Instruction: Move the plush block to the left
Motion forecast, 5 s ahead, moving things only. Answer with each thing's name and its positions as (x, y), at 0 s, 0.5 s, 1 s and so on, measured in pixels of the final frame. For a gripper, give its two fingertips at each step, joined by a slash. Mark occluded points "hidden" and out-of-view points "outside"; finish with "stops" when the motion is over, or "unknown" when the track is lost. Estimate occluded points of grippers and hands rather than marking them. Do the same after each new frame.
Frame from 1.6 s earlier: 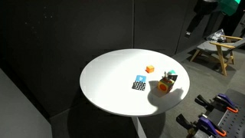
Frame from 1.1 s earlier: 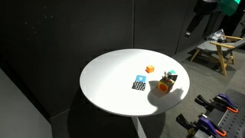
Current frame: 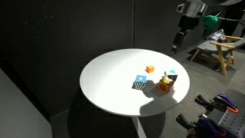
multicolored plush block: (166, 85) (166, 85) (166, 85) (166, 85) (166, 85) (166, 85) (165, 85) (165, 84) (164, 84) (166, 79) (167, 75)
gripper: (179, 47)/(174, 52) (176, 55)/(170, 59) (175, 65)/(168, 69) (175, 72)/(168, 77) (174, 74)/(167, 79) (174, 76)/(167, 81) (173, 77)/(166, 82) (169, 78)/(166, 81) (167, 78)/(167, 78) (168, 75)/(168, 75) (169, 68)/(169, 68)

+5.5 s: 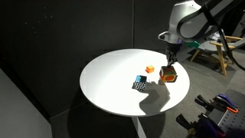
multicolored plush block: (168, 74) (166, 77) (162, 82) (156, 87) (152, 91) (149, 92) stops
gripper: (169, 67)/(169, 67) (167, 70)/(167, 70) (161, 75)/(162, 75) (156, 80)/(156, 80) (152, 84)/(152, 84) (148, 84)/(152, 86) (148, 77)/(154, 85) (159, 72)/(160, 81) (169, 69)/(166, 77) (181, 67)/(175, 74) (187, 62)/(181, 68)

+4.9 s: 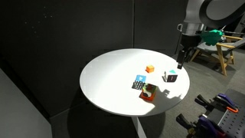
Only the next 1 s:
gripper: (186, 63)/(180, 69) (190, 56)/(183, 62) (195, 54)/(188, 60)

